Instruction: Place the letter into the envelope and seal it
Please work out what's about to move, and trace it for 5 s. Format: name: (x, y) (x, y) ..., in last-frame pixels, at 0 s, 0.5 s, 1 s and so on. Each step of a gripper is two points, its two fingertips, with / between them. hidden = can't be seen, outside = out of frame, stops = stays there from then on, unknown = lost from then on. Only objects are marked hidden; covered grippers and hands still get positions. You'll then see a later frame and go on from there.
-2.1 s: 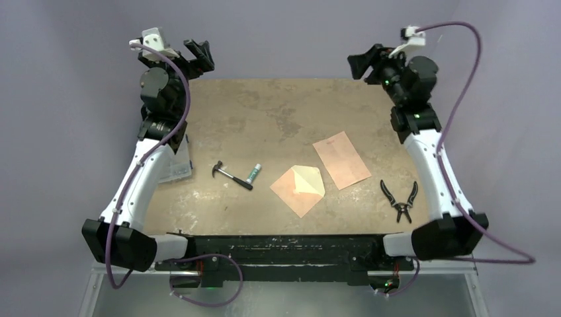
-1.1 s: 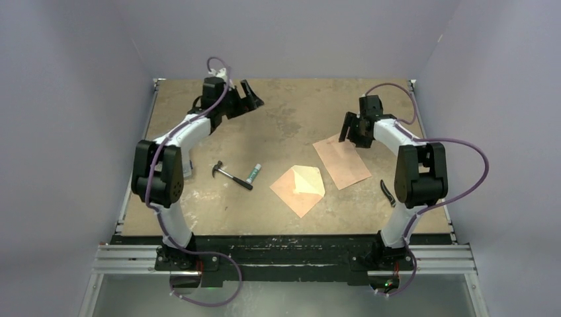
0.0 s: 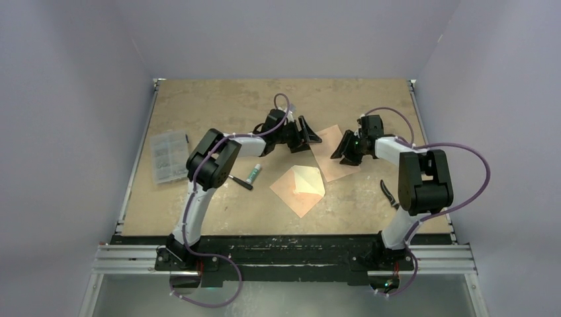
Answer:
peach paper letter: (334, 153) (332, 152) (326, 134) (318, 113) (311, 95) (304, 96) (303, 96) (305, 90) (310, 76) (307, 81) (302, 88)
robot's left gripper: (310, 147)/(320, 141) (314, 148)/(315, 148) (296, 114)/(297, 114) (297, 77)/(297, 77) (295, 87)/(295, 87) (289, 83)/(289, 83) (287, 81)/(287, 82) (288, 77)/(287, 83) (288, 84)/(288, 84) (288, 82)/(288, 82) (289, 75)/(289, 75)
robot's right gripper: (332, 158)/(340, 163) (329, 156)/(338, 161) (328, 98)/(341, 102) (323, 72)/(337, 74) (321, 77)/(326, 74) (320, 78)/(326, 74) (320, 77)/(324, 71) (323, 69)/(323, 69) (329, 57)/(329, 57) (328, 59)/(328, 59) (326, 87)/(328, 71)

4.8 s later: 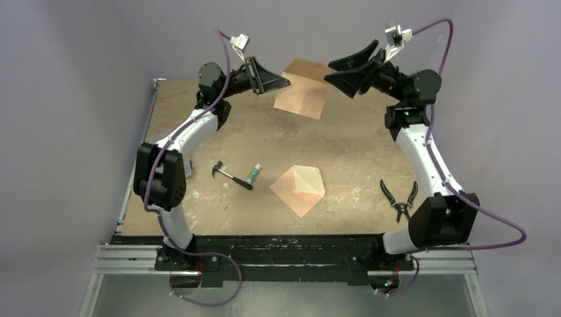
peach paper letter: (303, 88) (299, 90) (292, 99) (283, 113) (282, 111) (287, 100) (290, 96) (286, 94) (284, 104) (284, 113) (284, 112)
robot's left gripper: (289, 81)/(289, 81) (289, 73)/(289, 73) (288, 85)/(288, 85) (282, 102)/(282, 102) (280, 103)/(280, 104) (278, 93)/(274, 96) (246, 56)/(253, 58) (271, 73)/(279, 85) (276, 93)/(280, 109) (280, 110)/(280, 113) (279, 112)/(280, 116)
robot's right gripper: (325, 75)/(329, 63) (329, 69)/(335, 59) (311, 92)/(321, 75) (300, 117)/(305, 96) (301, 112)/(301, 112) (304, 110)/(304, 110) (300, 100)/(300, 100) (292, 95)/(292, 95) (288, 101)/(288, 101) stops

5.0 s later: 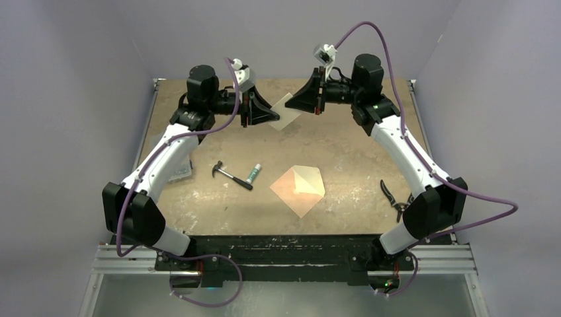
peach paper letter: (284, 112) (286, 94) (281, 64) (280, 55) (281, 57) (283, 61) (288, 82) (293, 102) (307, 164) (313, 176) (314, 168)
peach envelope with cream flap: (299, 190) (299, 190) (299, 190) (299, 190) (299, 190) (299, 190) (299, 190) (299, 190) (299, 190) (300, 187) (299, 177)
robot's left gripper: (279, 113)/(279, 116) (279, 101)/(279, 102) (276, 65)/(276, 66) (275, 62)/(275, 62) (276, 63)/(276, 64) (277, 65)/(277, 66) (280, 64)/(281, 72) (248, 93)/(271, 99) (272, 177)/(285, 182) (283, 187)/(294, 192) (280, 165)/(292, 169)
robot's right gripper: (286, 102)/(286, 102) (290, 95)/(300, 83) (304, 65)/(311, 59) (298, 74)/(296, 58) (291, 66)/(290, 52) (289, 58)/(288, 53) (284, 53)/(284, 53) (294, 93)/(294, 93) (306, 165)/(306, 165) (313, 171)/(313, 171) (316, 162)/(316, 162)

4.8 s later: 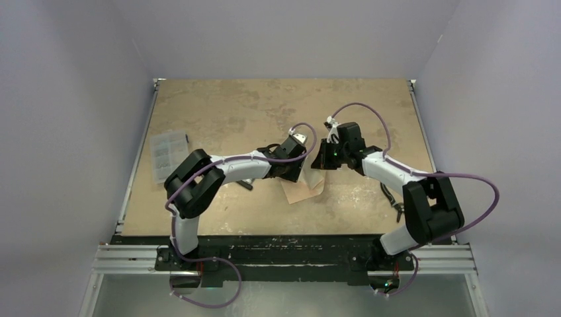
peach paper letter: (314, 172) (314, 160) (313, 150) (311, 145) (310, 152) (309, 156) (307, 156) (302, 154) stops
peach envelope with cream flap: (301, 181) (296, 169) (293, 162) (293, 161) (292, 162) (293, 162) (296, 159) (298, 156) (299, 156) (304, 157) (307, 158)
robot's left gripper: (283, 171)/(295, 176) (276, 153)/(288, 156) (273, 148)/(295, 151) (270, 154)/(281, 154) (270, 157)/(280, 157) (272, 157)/(278, 157) (274, 156)/(281, 155) (277, 156)/(284, 154) stops
robot's right gripper: (313, 165)/(313, 165) (320, 155)/(320, 155) (314, 139)/(314, 139) (311, 138)/(311, 138) (312, 147)/(312, 147) (311, 150)/(311, 150) (313, 147)/(313, 147) (307, 152)/(307, 152) (298, 154)/(298, 154) (297, 153)/(308, 155) (304, 151)/(319, 152)

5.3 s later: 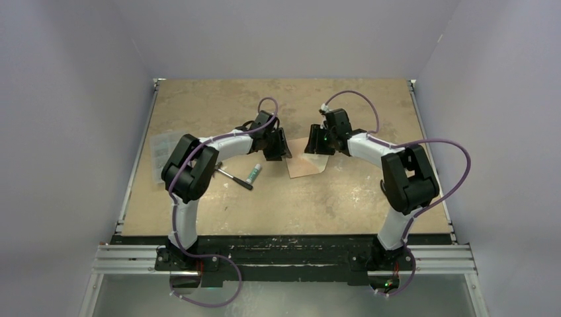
green and white glue stick: (254, 173) (254, 173) (254, 173) (254, 173) (255, 173) (260, 172) (266, 169) hidden hidden (289, 141) (291, 139)
robot's left gripper: (283, 159)/(291, 156) (285, 160)/(292, 158) (288, 161)/(294, 159) (274, 157)/(286, 155) (247, 166)/(263, 169) (253, 173)/(256, 174) (279, 158)/(281, 159) (287, 151)/(289, 152) (289, 147)/(291, 149) (286, 138)/(293, 142) (296, 144)/(299, 146)
robot's right gripper: (306, 151)/(316, 152) (305, 154)/(314, 155) (300, 156)/(308, 157) (301, 139)/(311, 140) (303, 145)/(312, 145) (303, 145)/(312, 146) (292, 150)/(305, 149) (291, 144)/(298, 144) (290, 141)/(292, 141) (296, 129)/(298, 129) (294, 130)/(296, 130)

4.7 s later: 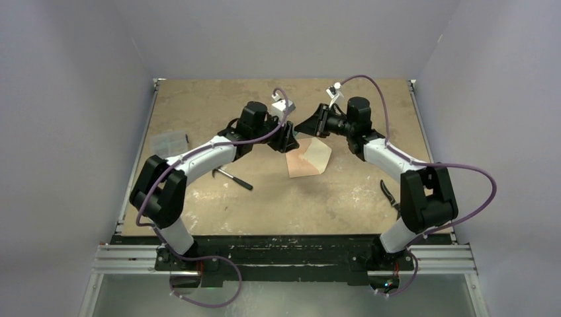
green and white glue stick: (291, 139) (291, 139) (292, 139) (292, 138) (294, 138) (298, 139) (292, 147) (280, 152) (284, 145) stops
robot's left gripper: (292, 141)/(298, 145) (295, 141)/(299, 145) (296, 142)/(299, 145) (295, 140)/(297, 143) (295, 140)/(297, 143) (300, 140)/(302, 144) (285, 155)/(286, 158) (282, 154)/(284, 157) (285, 148)/(288, 151) stops
robot's right gripper: (295, 128)/(297, 128) (294, 130)/(296, 130) (294, 133)/(298, 133) (293, 129)/(298, 131) (294, 131)/(295, 132) (304, 131)/(305, 132) (333, 119)/(334, 120) (348, 117)/(351, 118) (347, 154)/(350, 155) stops

